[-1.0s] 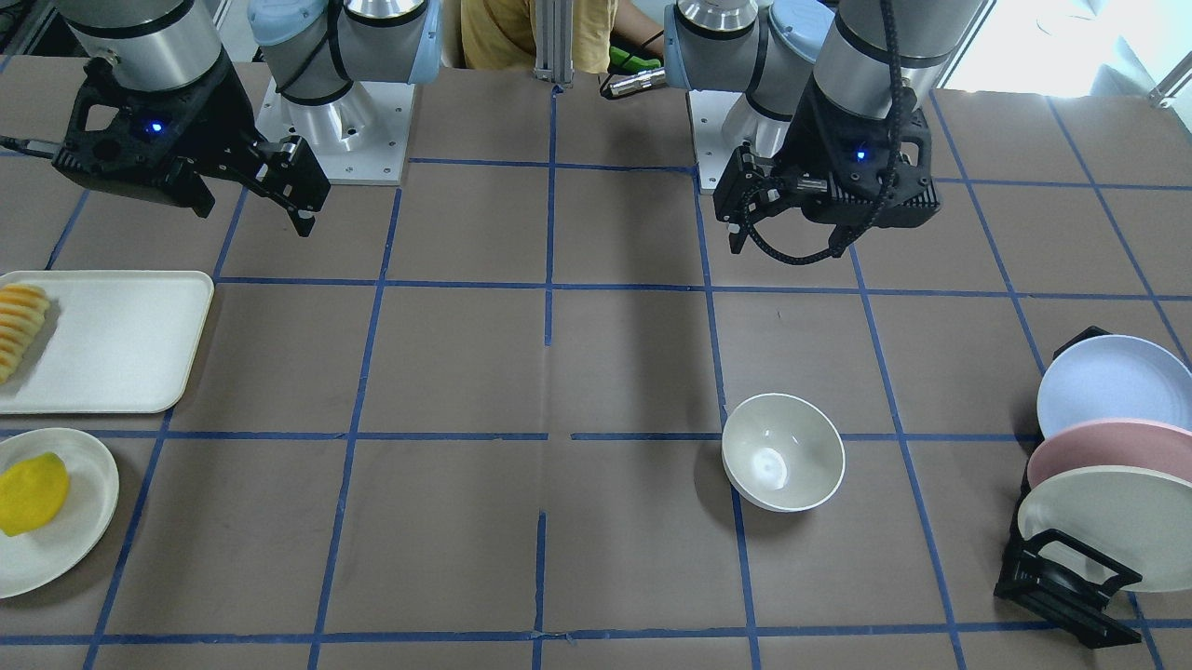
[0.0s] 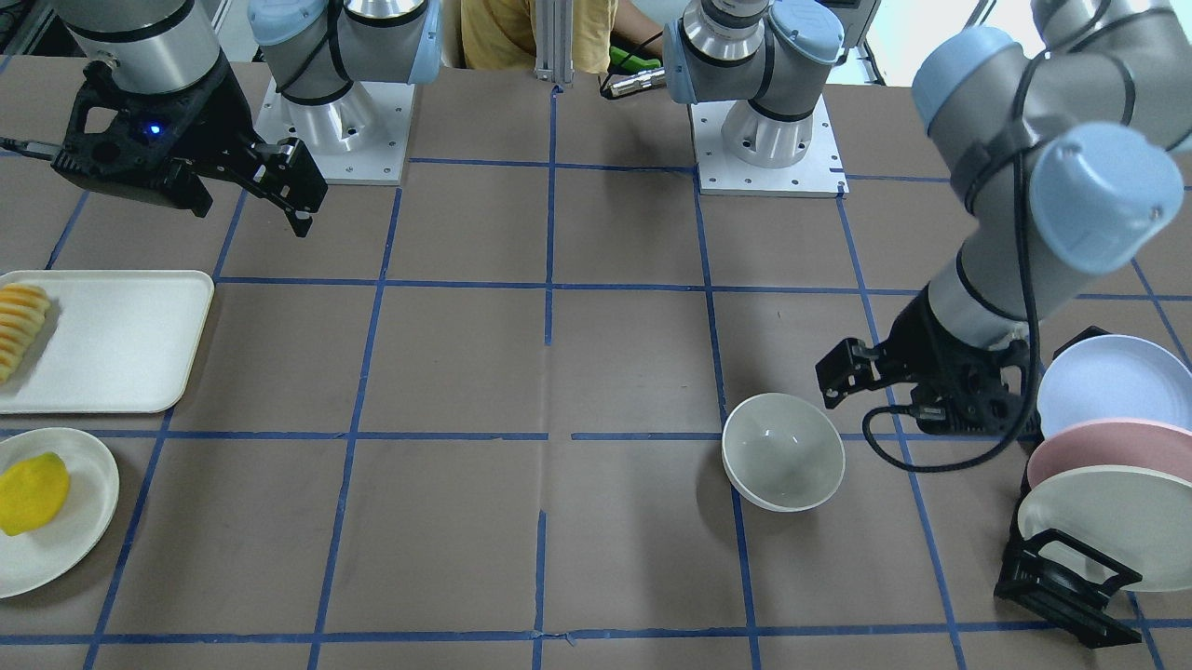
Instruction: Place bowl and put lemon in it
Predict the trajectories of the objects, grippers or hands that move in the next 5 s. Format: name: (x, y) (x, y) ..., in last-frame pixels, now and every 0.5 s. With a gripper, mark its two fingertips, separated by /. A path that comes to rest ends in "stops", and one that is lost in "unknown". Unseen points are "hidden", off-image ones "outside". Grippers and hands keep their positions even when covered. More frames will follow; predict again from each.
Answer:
white bowl: (782, 452) (782, 452) (782, 452) (781, 453) (779, 454) (776, 453) (758, 448) (675, 433) (599, 427) (552, 423) (553, 426)
yellow lemon: (30, 493) (30, 493) (30, 493) (30, 493) (30, 493) (30, 493) (30, 493) (31, 490) (66, 453) (132, 423) (252, 406)
robot's left gripper: (908, 403)/(828, 402) (893, 466)/(822, 464) (869, 456)/(805, 455) (860, 461)/(802, 460) (831, 467)/(810, 467) (818, 461)/(818, 461) (819, 457)/(819, 457) (719, 440)/(719, 440) (611, 420)/(611, 420) (605, 430)/(601, 430) (665, 437)/(617, 437)
robot's right gripper: (303, 232)/(211, 213) (281, 286)/(187, 267) (277, 315)/(183, 301) (220, 347)/(133, 334) (138, 397)/(56, 391) (82, 445)/outside (81, 473)/(3, 475) (72, 470)/(21, 471) (85, 426)/(32, 425) (173, 406)/(121, 402) (282, 394)/(233, 386)

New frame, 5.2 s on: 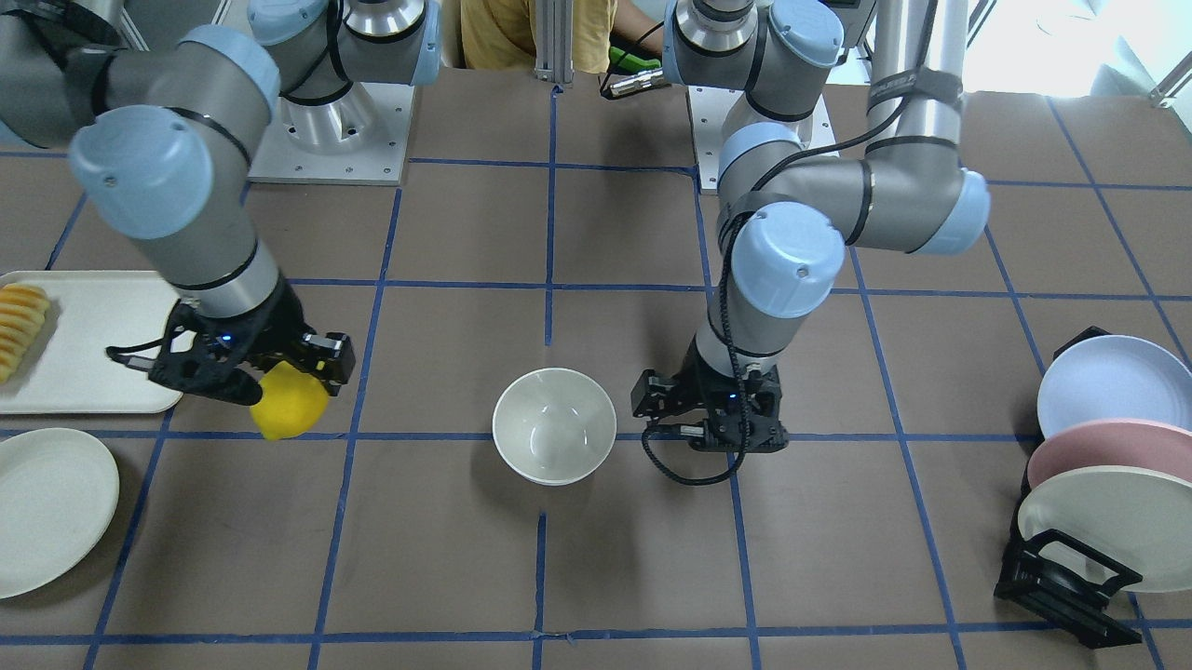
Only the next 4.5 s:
yellow lemon: (289, 400) (381, 399) (473, 397) (533, 402) (557, 414) (557, 421) stops
robot's left gripper: (715, 427)/(649, 426) (838, 305)/(749, 299) (869, 234)/(776, 227) (851, 265)/(762, 259) (844, 275)/(757, 269) (841, 279)/(754, 273) (856, 283)/(767, 281) stops
robot's right gripper: (329, 389)/(280, 379) (449, 372)/(402, 365) (527, 377)/(481, 375) (571, 386)/(527, 385) (584, 397)/(541, 396) (587, 403)/(536, 402) (589, 405)/(522, 403) (539, 383)/(468, 376) (438, 294)/(358, 289) (365, 193)/(279, 190)

